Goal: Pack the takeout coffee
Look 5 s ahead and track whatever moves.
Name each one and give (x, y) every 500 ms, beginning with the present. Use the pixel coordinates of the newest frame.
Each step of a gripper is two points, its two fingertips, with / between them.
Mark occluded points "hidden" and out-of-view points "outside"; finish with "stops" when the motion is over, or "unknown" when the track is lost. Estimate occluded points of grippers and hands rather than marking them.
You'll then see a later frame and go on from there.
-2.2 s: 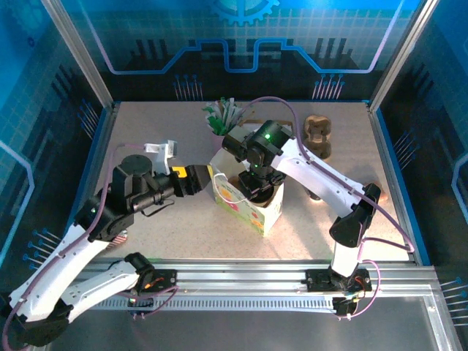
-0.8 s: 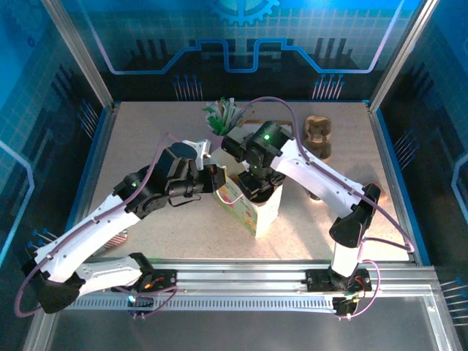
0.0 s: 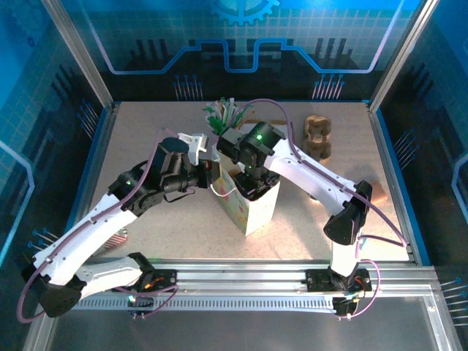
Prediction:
patterned paper bag: (245, 186) (242, 190) (241, 192) (241, 193) (244, 194) (245, 195) (247, 195) (248, 195) (250, 195) stops
black lidded coffee cup: (255, 193) (253, 197) (252, 200) (252, 201) (255, 202) (256, 203) (258, 203) (259, 203) (261, 203) stops
brown cardboard cup carrier: (242, 189) (241, 193) (241, 195) (241, 195) (242, 196) (244, 197) (246, 197) (247, 197) (248, 197) stops
robot's left gripper: (219, 167)/(220, 167) (197, 165)/(211, 169) (190, 170)/(205, 174) (187, 170)/(201, 174) stops
robot's right gripper: (250, 195)/(266, 185) (247, 198)/(262, 188) (245, 200)/(261, 190) (246, 202)/(261, 192) (250, 209)/(265, 198) (251, 211)/(266, 201) (252, 210)/(267, 201) (253, 211)/(269, 202) stops

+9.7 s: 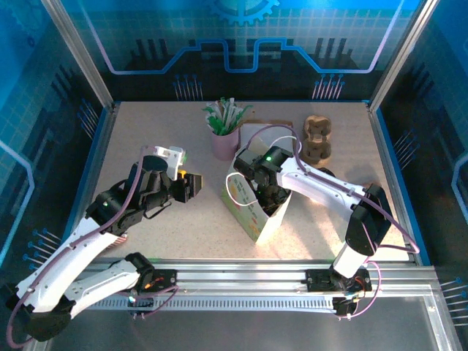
robot's right gripper: (258, 213)/(274, 206) (258, 213)/(274, 206) (258, 212)/(274, 205) (257, 213)/(275, 204) (254, 213)/(277, 202) (252, 212)/(277, 201) (251, 210)/(277, 199) (252, 207)/(278, 195) (252, 202)/(279, 189) (253, 200)/(280, 187) (255, 199)/(282, 186)

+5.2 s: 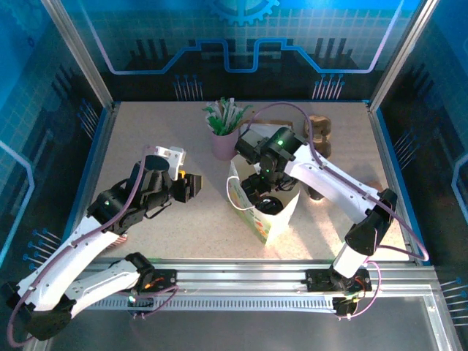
robot's left gripper: (184, 173)/(199, 177) (184, 174)/(199, 177) (184, 174)/(199, 178) (184, 174)/(199, 178) (196, 168)/(214, 169) (218, 181)/(233, 182) (228, 180)/(230, 180) (226, 180)/(227, 180) stops
robot's right gripper: (255, 198)/(282, 185) (255, 193)/(283, 179) (250, 180)/(279, 165) (263, 163)/(295, 151) (315, 179)/(349, 177) (323, 184)/(355, 190) (320, 182)/(350, 189) (316, 178)/(345, 185) (313, 177)/(340, 182) stops

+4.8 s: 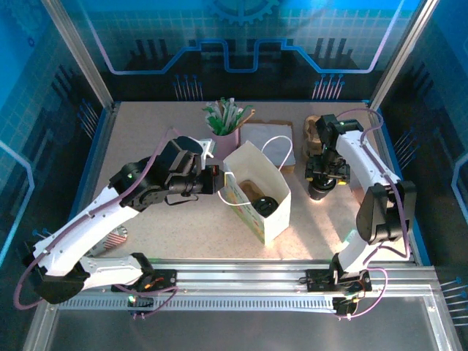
black lidded coffee cup: (321, 184) (321, 184) (320, 184) (319, 184) (314, 188) (317, 189) (320, 185) (320, 174) (317, 161) (314, 148) (301, 147)
robot's right gripper: (313, 179)/(337, 182) (312, 180)/(334, 183) (310, 181)/(331, 184) (312, 181)/(329, 184) (308, 185)/(325, 187) (309, 188)/(325, 189) (314, 186)/(331, 186) (319, 180)/(337, 180) (318, 168)/(337, 167) (316, 156)/(335, 155) (307, 155)/(325, 153)

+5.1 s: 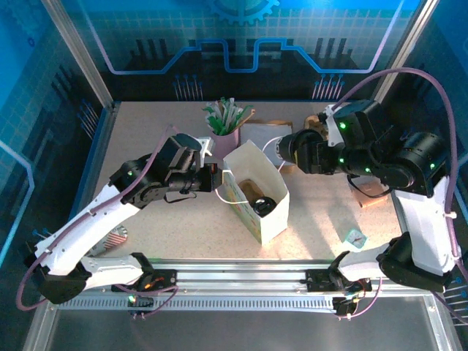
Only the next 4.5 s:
black lidded coffee cup: (298, 147) (273, 156) (258, 162) (256, 168) (253, 174) (253, 177) (254, 179) (253, 179) (251, 177) (249, 174)
robot's right gripper: (302, 157)/(320, 154) (276, 167)/(294, 162) (258, 171)/(276, 165) (251, 176)/(269, 170) (250, 181)/(267, 174) (250, 182)/(266, 175) (251, 182)/(267, 175) (248, 181)/(264, 174) (245, 177)/(260, 170) (243, 173)/(259, 167)

